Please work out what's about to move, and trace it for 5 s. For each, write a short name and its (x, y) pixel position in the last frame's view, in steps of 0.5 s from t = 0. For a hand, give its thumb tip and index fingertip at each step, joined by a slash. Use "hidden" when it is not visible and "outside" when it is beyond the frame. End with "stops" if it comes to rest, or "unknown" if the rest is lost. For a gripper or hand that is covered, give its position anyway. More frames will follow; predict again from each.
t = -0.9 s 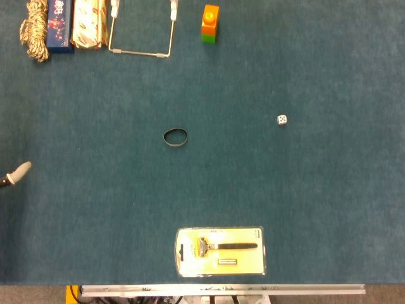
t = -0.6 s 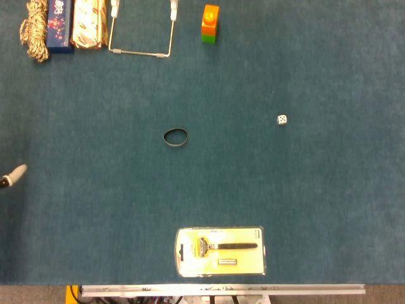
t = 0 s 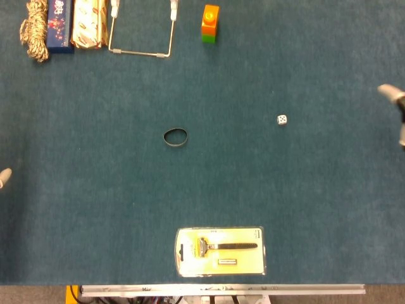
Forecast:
small white die: (282, 120) (282, 120) (282, 120) (282, 120) (281, 120) (275, 120) (273, 120) (273, 120) (272, 123) (270, 128) (268, 130)
left robot hand: (9, 170)/(0, 133) (7, 174)/(0, 136) (10, 175)/(0, 138) (9, 176)/(0, 139) (7, 177)/(0, 139) (5, 177)/(0, 140) (6, 178)/(0, 140) (5, 178)/(0, 141) (4, 179)/(0, 141) (5, 177)/(0, 140) (3, 175)/(0, 138)
right robot hand: (402, 142)/(380, 88) (344, 134)/(316, 111) (319, 132)/(296, 115) (315, 131)/(296, 116) (308, 132)/(289, 119) (300, 134)/(280, 119) (299, 128)/(279, 113) (294, 124)/(276, 110) (293, 130)/(274, 116) (297, 133)/(276, 116) (340, 115)/(317, 86)

